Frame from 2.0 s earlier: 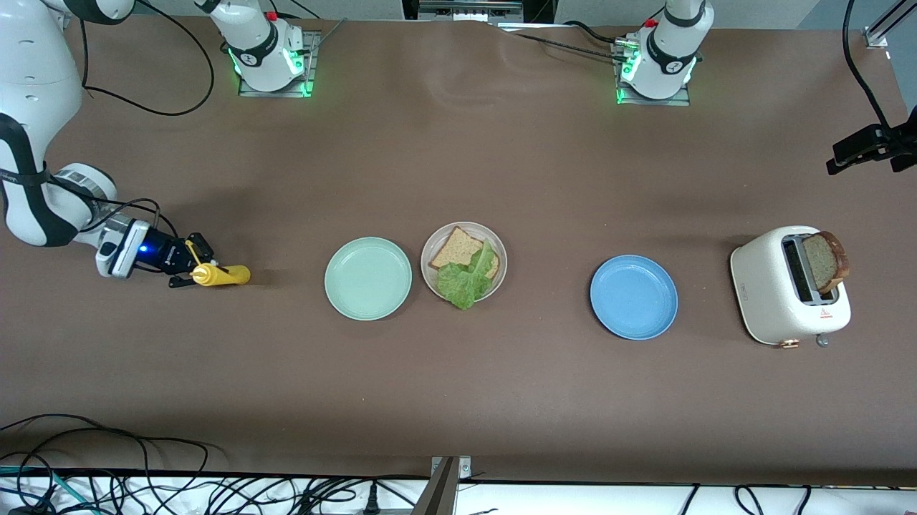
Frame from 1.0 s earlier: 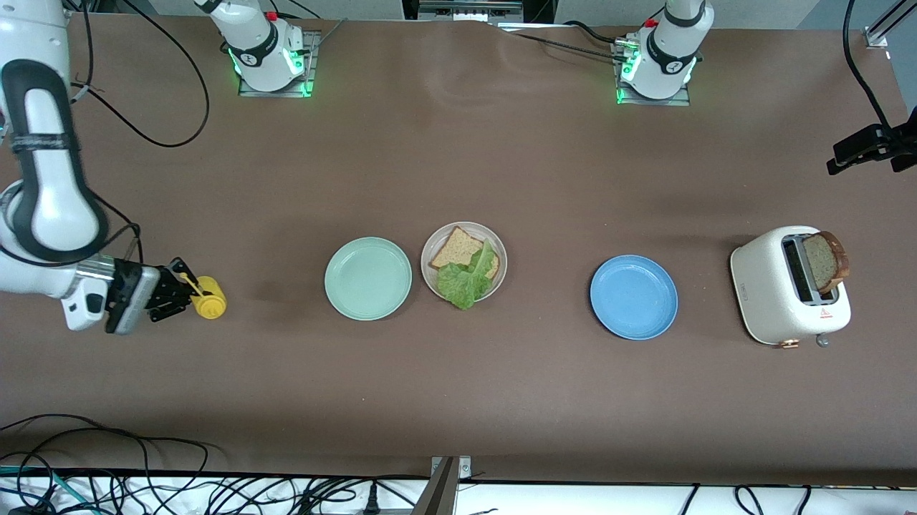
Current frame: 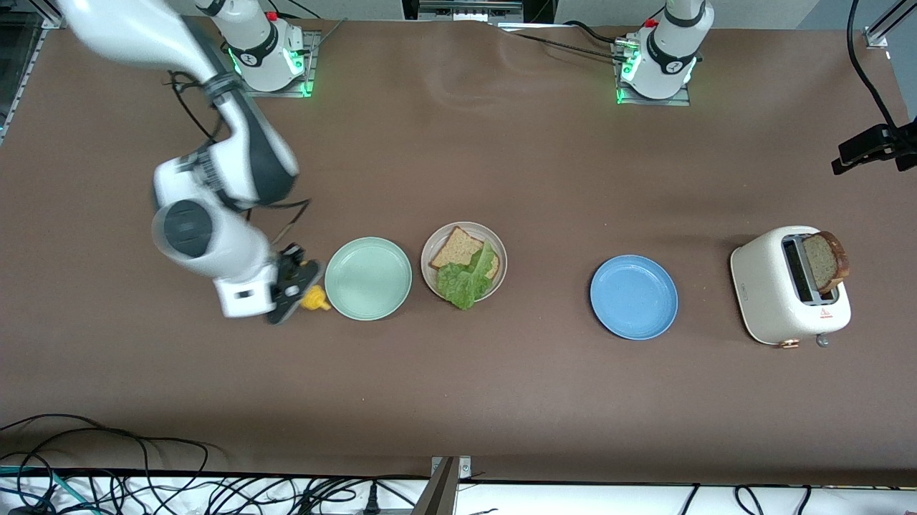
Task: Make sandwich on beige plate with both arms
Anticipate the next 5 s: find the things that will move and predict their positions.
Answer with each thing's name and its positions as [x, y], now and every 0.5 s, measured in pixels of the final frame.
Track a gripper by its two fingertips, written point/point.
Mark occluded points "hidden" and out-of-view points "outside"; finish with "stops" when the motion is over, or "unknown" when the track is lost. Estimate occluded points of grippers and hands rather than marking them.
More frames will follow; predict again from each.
yellow mustard bottle: [311, 296] [327, 268] [349, 252] [377, 252] [393, 249] [397, 249] [385, 252] [347, 267] [258, 265] [209, 259] [201, 253]
robot's left gripper: [836, 168]/[896, 165] [834, 168]/[894, 165] [833, 168]/[892, 165] [833, 168]/[892, 165] [834, 168]/[893, 165] [835, 168]/[895, 165] [842, 168]/[902, 163] [836, 180]/[893, 175] [851, 186]/[912, 178] [853, 230]/[909, 224] [841, 253]/[887, 248]
robot's right gripper: [290, 284]/[291, 283] [320, 258]/[321, 256] [351, 255]/[352, 254] [374, 256]/[375, 255] [390, 250]/[390, 249] [390, 252]/[391, 251] [384, 257]/[385, 255] [331, 258]/[332, 257] [240, 256]/[241, 254] [201, 260]/[202, 259] [202, 258]/[203, 257]

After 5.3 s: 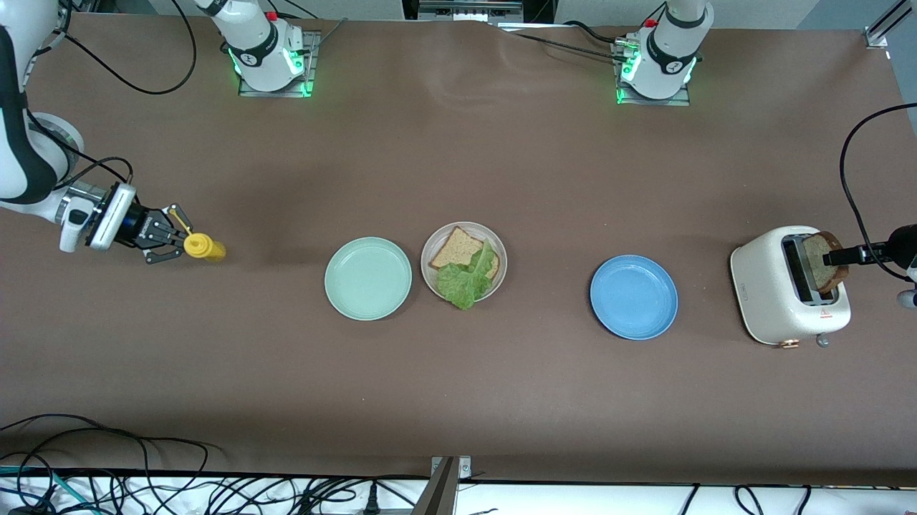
yellow mustard bottle: [205, 248] [208, 236] [211, 229] [214, 230] stops
toasted bread slice: [824, 262] [824, 262] [824, 262] [825, 262] [826, 262] [831, 252] [832, 240] [823, 231] [712, 226] [605, 234] [524, 229]
robot's left gripper: [827, 259]/[871, 254] [828, 264]/[866, 260] [822, 265]/[858, 261] [828, 265]/[844, 263] [833, 264]/[838, 264] [842, 260]/[847, 259] [874, 223]/[880, 222] [844, 226]/[849, 226] [729, 224]/[734, 225] [621, 234]/[624, 235] [517, 222]/[520, 223]
robot's right gripper: [209, 251]/[210, 249] [213, 237]/[213, 236] [217, 228]/[217, 226] [222, 230]/[222, 229] [221, 232]/[222, 231] [221, 233]/[222, 231] [221, 235]/[223, 230] [214, 245]/[224, 221] [201, 249]/[217, 214] [183, 242]/[198, 207] [134, 243]/[145, 204]

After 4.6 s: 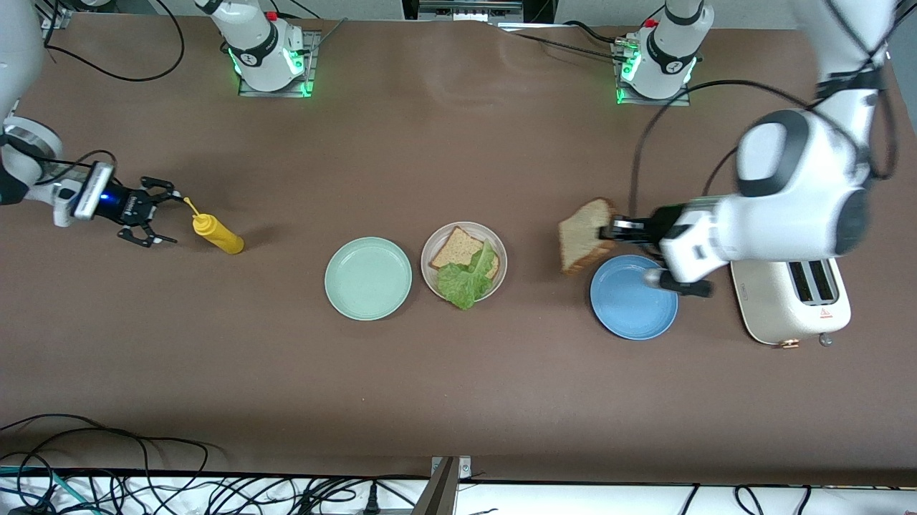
toasted bread slice: [586, 236] [510, 228] [460, 232] [446, 244] [457, 252] [463, 255] stops
robot's left gripper: [603, 232]/[606, 233] [508, 222]/[511, 223] [455, 231]/[457, 232] [456, 243]/[459, 244] [468, 251]/[471, 253] [481, 253]/[491, 261] [489, 256]/[509, 272] [553, 294]/[577, 311] [725, 258]/[768, 288] [831, 171]/[892, 199] [847, 148]/[912, 170]
robot's right gripper: [178, 240]/[192, 205] [122, 243]/[133, 204] [72, 238]/[92, 204] [30, 218]/[78, 210] [41, 210]/[88, 227] [68, 222]/[110, 244] [62, 221]/[103, 245] [67, 210]/[109, 234] [96, 204]/[138, 229] [122, 200]/[165, 228] [140, 207]/[181, 237]

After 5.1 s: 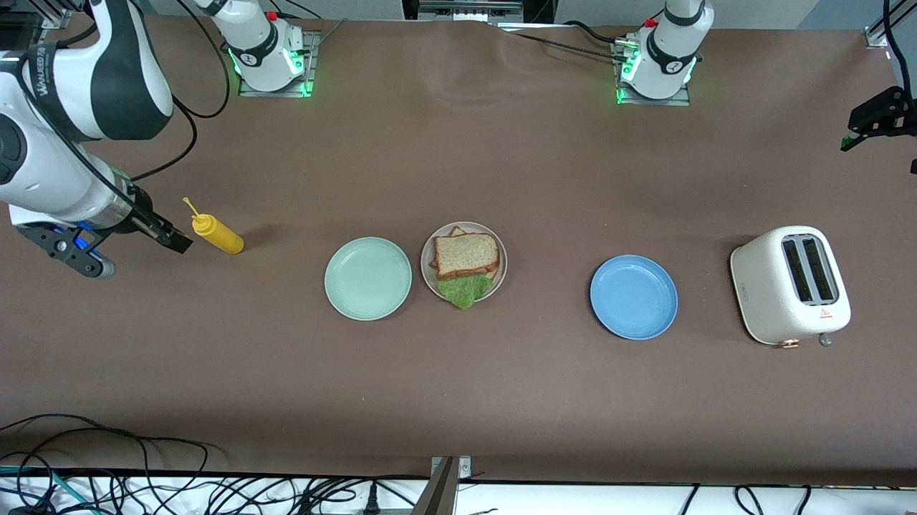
robot's left gripper: [846, 146]/[911, 167] [841, 146]/[905, 161] [823, 147]/[886, 152] [822, 147]/[885, 151] [817, 146]/[881, 151] [782, 144]/[845, 153] [783, 144]/[847, 153] [787, 144]/[850, 153] [798, 146]/[862, 153] stops
robot's right gripper: [141, 213]/[183, 243] [140, 248]/[184, 270] [108, 245]/[158, 260] [88, 199]/[144, 211] [64, 170]/[123, 181] [67, 171]/[125, 181] [69, 173]/[127, 182] [72, 176]/[129, 186] [77, 183]/[133, 192] stops

